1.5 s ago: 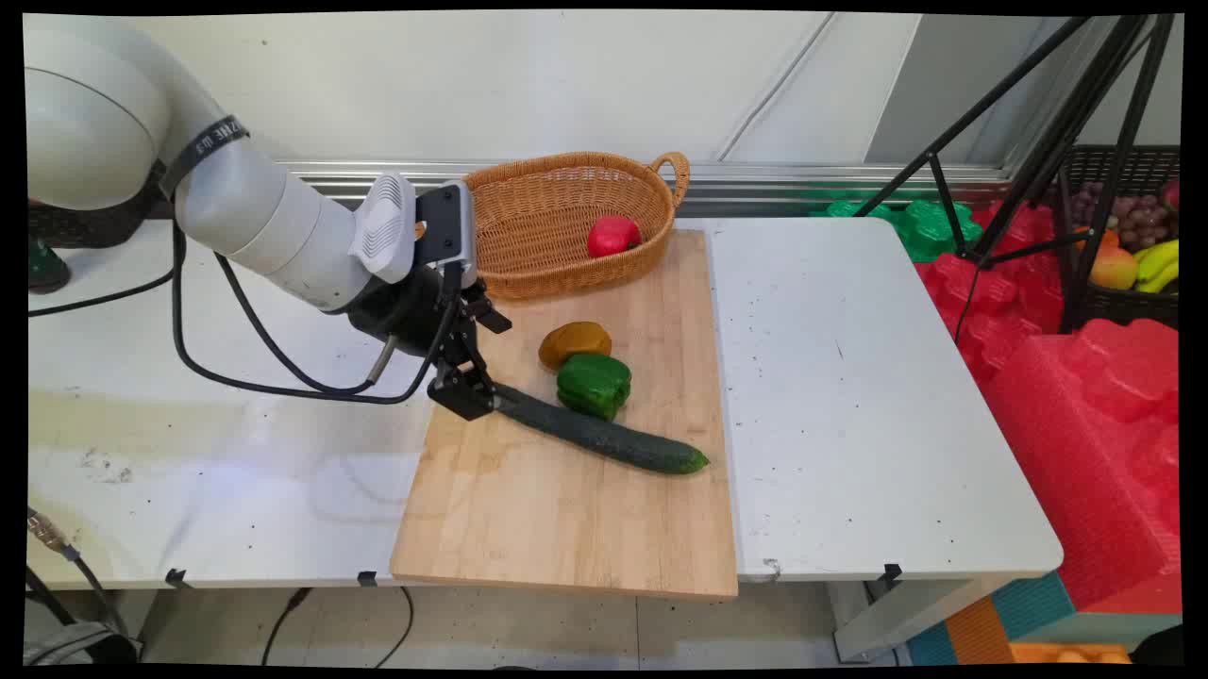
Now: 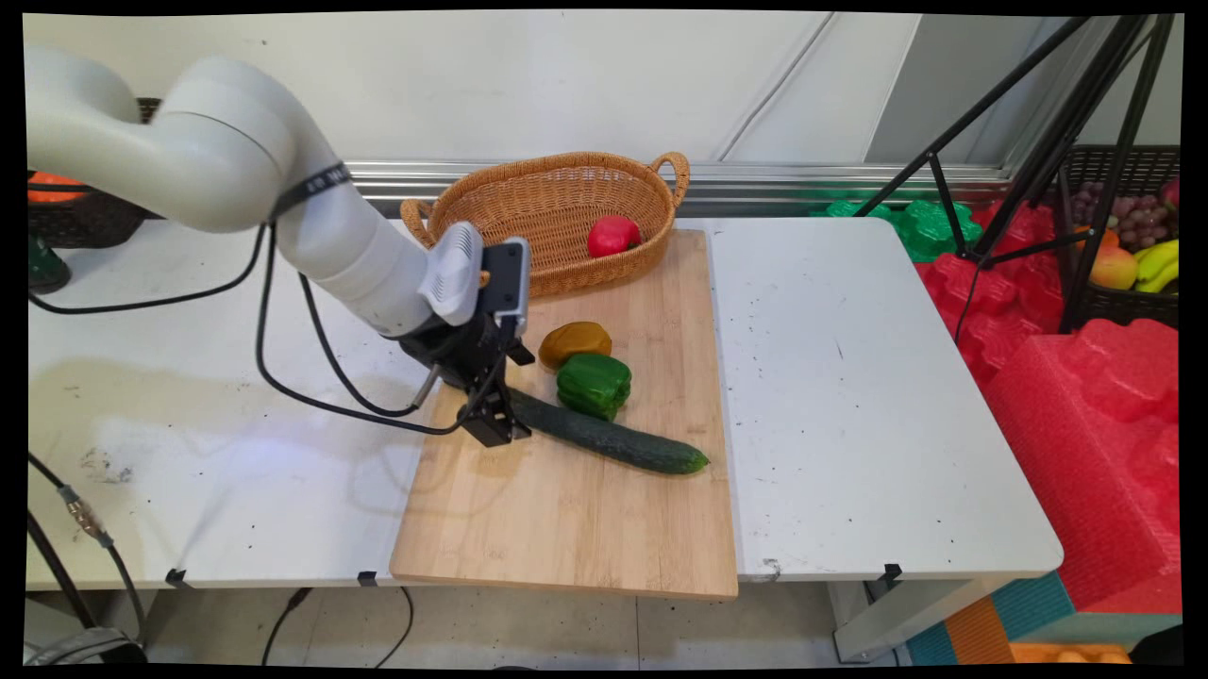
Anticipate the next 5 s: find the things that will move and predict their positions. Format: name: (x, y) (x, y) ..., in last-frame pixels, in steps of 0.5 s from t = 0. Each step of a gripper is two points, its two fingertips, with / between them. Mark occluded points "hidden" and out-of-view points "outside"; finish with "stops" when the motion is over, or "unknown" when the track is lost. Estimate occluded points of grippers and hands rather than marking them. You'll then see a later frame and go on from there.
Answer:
long green cucumber: (585, 430) (581, 429) (577, 429) (573, 429) (573, 416) (582, 325) (578, 214) (560, 147) (548, 113) (556, 128) (564, 147)
black robot gripper: (525, 434)/(528, 360) (529, 434)/(534, 376) (534, 434)/(540, 392) (537, 434)/(545, 408) (530, 422)/(538, 393) (541, 342)/(545, 313) (548, 240)/(545, 214) (545, 172)/(535, 149) (546, 132)/(533, 113) (559, 143)/(549, 123) (568, 158)/(562, 138)

